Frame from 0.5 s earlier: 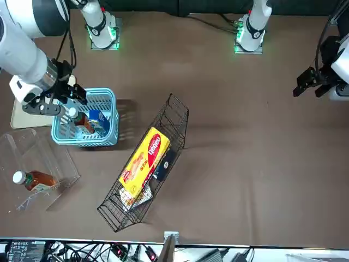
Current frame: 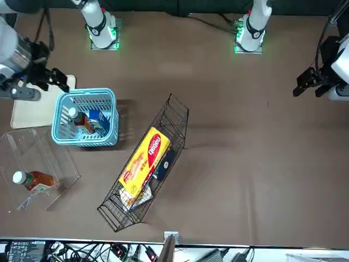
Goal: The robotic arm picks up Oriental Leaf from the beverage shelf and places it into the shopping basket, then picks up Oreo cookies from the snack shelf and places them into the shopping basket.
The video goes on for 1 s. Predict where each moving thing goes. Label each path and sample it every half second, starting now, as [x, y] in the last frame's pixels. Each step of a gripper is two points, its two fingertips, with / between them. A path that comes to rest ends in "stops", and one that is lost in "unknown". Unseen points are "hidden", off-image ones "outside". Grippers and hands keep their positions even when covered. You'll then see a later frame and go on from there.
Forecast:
left gripper: [68, 92]/[46, 90] [55, 90]/[33, 88] [56, 91]/[34, 89]

